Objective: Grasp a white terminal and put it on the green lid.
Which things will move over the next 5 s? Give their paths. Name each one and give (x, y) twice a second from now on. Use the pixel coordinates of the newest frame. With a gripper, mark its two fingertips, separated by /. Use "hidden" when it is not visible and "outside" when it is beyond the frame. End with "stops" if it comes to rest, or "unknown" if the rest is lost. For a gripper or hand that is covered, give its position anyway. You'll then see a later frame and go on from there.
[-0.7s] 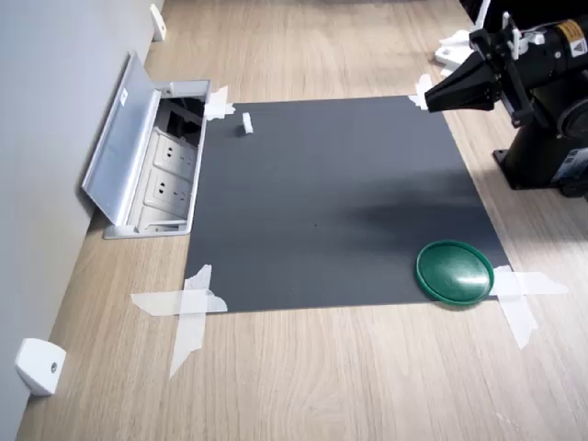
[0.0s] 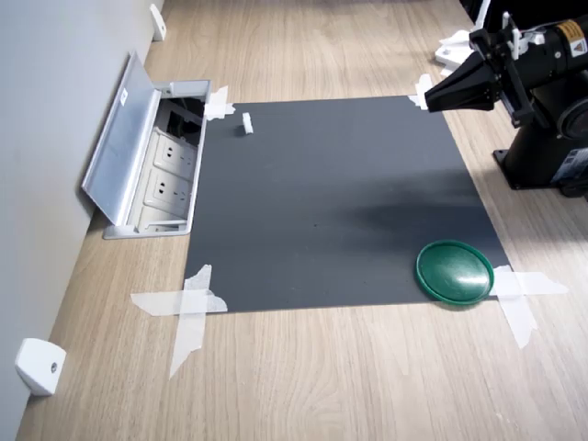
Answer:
black robot gripper: (430, 110)/(425, 96) (430, 110)/(425, 96) (430, 110)/(425, 96) (428, 93)/(423, 77) (417, 81)/(408, 67) (378, 107)/(367, 97) (325, 116)/(313, 101) (274, 104)/(256, 77) (267, 120)/(251, 94) (260, 137)/(246, 111) (259, 122)/(245, 99)

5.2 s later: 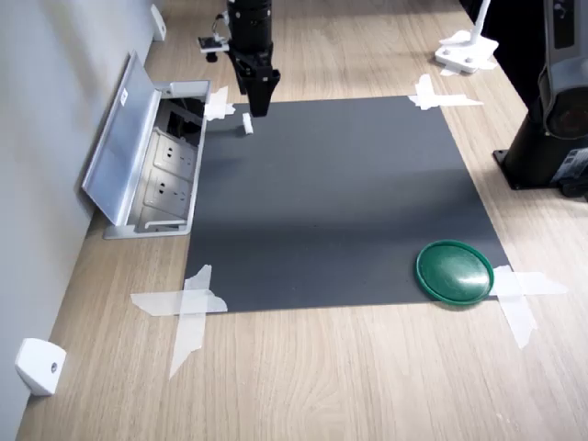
white terminal: (247, 123) (247, 123) (247, 122) (246, 121) (249, 114) (299, 130) (430, 191) (463, 234) (459, 251) (451, 254) (451, 254)
black robot gripper: (258, 116)/(244, 93) (259, 114)/(244, 93) (255, 120)/(244, 102) (250, 125)/(244, 111) (252, 118)/(244, 106) (308, 134)/(289, 122) (444, 197)/(415, 188) (477, 241)/(447, 233) (473, 258)/(444, 250) (480, 261)/(434, 247) (466, 229)/(434, 216)

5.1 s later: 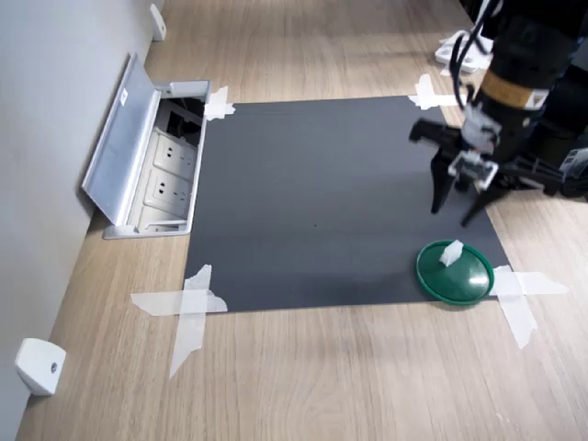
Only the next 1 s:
black robot gripper: (464, 225)/(435, 212) (395, 102)/(384, 94) (406, 72)/(401, 55)

